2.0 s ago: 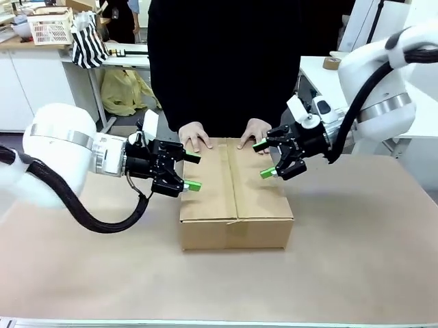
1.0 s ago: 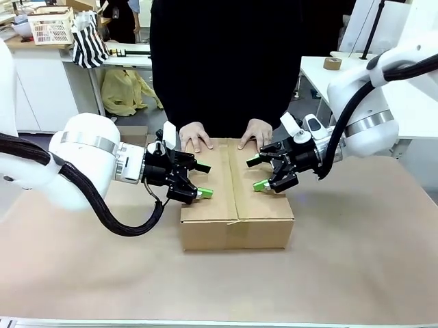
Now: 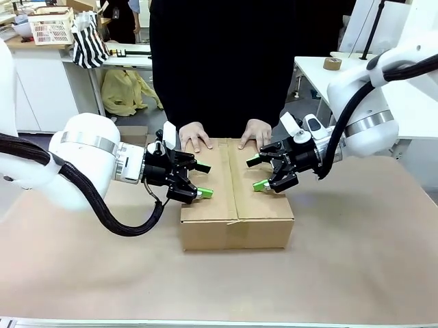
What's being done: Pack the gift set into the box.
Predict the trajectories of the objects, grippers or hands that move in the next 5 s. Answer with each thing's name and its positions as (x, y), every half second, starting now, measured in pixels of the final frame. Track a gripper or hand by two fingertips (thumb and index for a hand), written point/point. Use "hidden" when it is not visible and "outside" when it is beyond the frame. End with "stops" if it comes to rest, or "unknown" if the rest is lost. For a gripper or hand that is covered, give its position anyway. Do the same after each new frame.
roll of brown packing tape: (332, 64) (332, 64) (332, 64) (332, 64) (325, 65) (290, 73) (259, 79) (249, 79) (246, 81) (237, 96) (232, 113)
hand on the left: (211, 148)/(198, 151) (210, 146)/(196, 150) outside outside (254, 119)/(257, 123) (253, 90)/(257, 97) (248, 66)/(253, 75) (237, 61)/(239, 69) (240, 60)/(242, 61) (227, 70)/(228, 68) (231, 116)/(229, 115)
hand on the right: (240, 148)/(260, 152) (241, 147)/(260, 151) (270, 116)/(275, 122) (295, 64)/(300, 68) (320, 65)/(330, 63) (294, 61)/(296, 69) (269, 58)/(266, 73) (257, 62)/(252, 73) (249, 65)/(232, 81) (238, 73)/(222, 87) (227, 92)/(240, 107)

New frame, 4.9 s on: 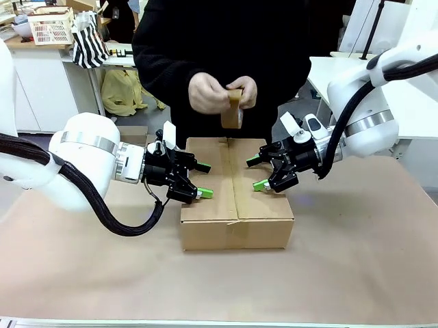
roll of brown packing tape: (232, 110) (232, 124) (234, 133) (233, 136) (233, 137) (232, 132) (231, 124) (226, 123) (247, 124) (276, 139) hidden
hand on the left: (229, 97)/(229, 93) (235, 185)/(233, 189) (237, 234)/(234, 237) (233, 240)/(232, 244) (237, 247)/(229, 257) (254, 204)/(247, 225) (248, 176)/(244, 200) (246, 166)/(241, 180) (238, 145)/(239, 159) (233, 142)/(236, 150) outside
hand on the right: (228, 87)/(240, 102) (228, 110)/(242, 122) (231, 120)/(244, 133) (232, 124)/(244, 137) (231, 125)/(243, 138) (228, 121)/(241, 135) (228, 111)/(240, 126) (219, 108)/(229, 120) (244, 111)/(255, 120) (276, 129)/(283, 137) outside

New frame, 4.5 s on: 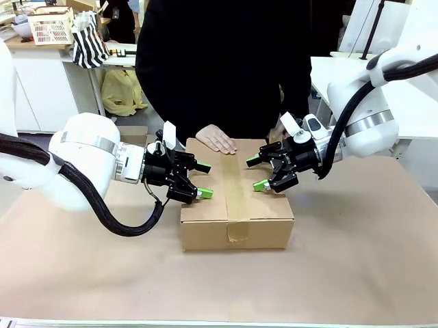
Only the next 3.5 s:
hand on the left: (233, 142)/(236, 150) outside outside outside outside outside outside (179, 148)/(174, 152)
hand on the right: (276, 129)/(283, 137) outside outside outside outside outside (276, 149)/(281, 152) (275, 148)/(281, 152)
robot's left gripper: (213, 195)/(212, 170) (213, 195)/(212, 170) (213, 195)/(212, 170) (213, 195)/(212, 170) (213, 195)/(212, 170) (221, 173)/(218, 157) (191, 133)/(182, 124) (152, 162)/(155, 157)
robot's right gripper: (246, 166)/(253, 187) (246, 166)/(253, 187) (246, 166)/(253, 187) (246, 166)/(253, 187) (246, 166)/(253, 187) (257, 138)/(262, 156) (306, 148)/(331, 141) (354, 148)/(380, 133)

